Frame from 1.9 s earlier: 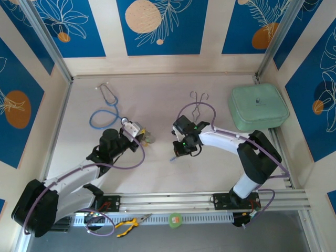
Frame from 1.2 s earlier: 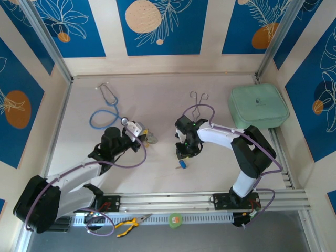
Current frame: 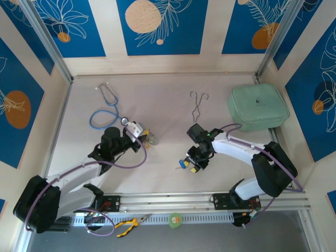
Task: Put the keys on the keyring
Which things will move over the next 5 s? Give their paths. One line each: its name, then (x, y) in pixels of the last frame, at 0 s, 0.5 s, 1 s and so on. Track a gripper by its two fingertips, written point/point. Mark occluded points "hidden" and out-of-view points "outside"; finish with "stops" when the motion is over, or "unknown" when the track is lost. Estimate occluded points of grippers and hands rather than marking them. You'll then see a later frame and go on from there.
key with blue tag: (182, 165) (182, 165) (182, 165) (182, 164) (182, 164) (181, 161) (179, 149) (174, 144) (168, 150) (165, 150) (164, 150)
metal keyring with keys: (149, 137) (149, 137) (149, 137) (149, 137) (149, 137) (149, 137) (150, 140) (155, 146) (159, 152) (160, 153) (161, 154)
robot's left gripper: (147, 131)/(148, 131) (147, 131)/(148, 131) (147, 131)/(148, 131) (147, 131)/(148, 131) (147, 131)/(148, 131) (147, 130)/(147, 131) (146, 129)/(147, 130) (154, 139)/(154, 139) (158, 144)/(158, 144) (159, 146)/(159, 147) (159, 146)/(159, 147)
robot's right gripper: (188, 165)/(192, 169) (186, 164)/(190, 168) (186, 164)/(189, 167) (187, 163)/(188, 166) (187, 164)/(188, 166) (187, 166)/(187, 166) (181, 139)/(181, 139) (174, 139)/(174, 139) (166, 145)/(166, 145) (163, 143)/(163, 143) (162, 143)/(162, 143)

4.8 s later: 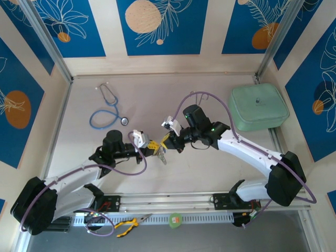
robot's right gripper: (162, 143)/(162, 143) (162, 143)/(162, 143) (163, 143)/(163, 142) (166, 137)/(168, 133) (166, 146)/(166, 142) (167, 147)/(167, 143) (168, 148)/(167, 147) (166, 150)/(166, 149) (165, 150)/(165, 145) (164, 148)/(164, 148) (164, 147)/(164, 147)

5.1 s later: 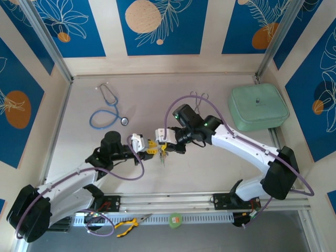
robot's right gripper: (163, 148)/(163, 148) (160, 149)/(160, 146) (163, 148)/(162, 142) (161, 148)/(161, 148) (161, 149)/(161, 149) (160, 149)/(160, 149) (164, 149)/(164, 143) (162, 149)/(161, 147) (160, 149)/(160, 148) (166, 147)/(165, 141) (163, 149)/(163, 146)

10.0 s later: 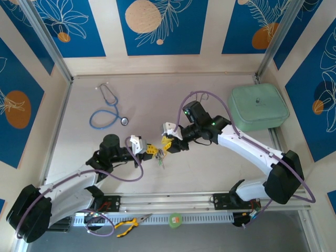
robot's right gripper: (164, 149)/(163, 143) (162, 151)/(162, 147) (162, 149)/(162, 149) (161, 151)/(161, 151) (162, 151)/(162, 147) (162, 150)/(162, 148) (162, 150)/(162, 150) (163, 151)/(162, 147) (160, 150)/(160, 149) (161, 147)/(161, 147) (159, 149)/(159, 149)

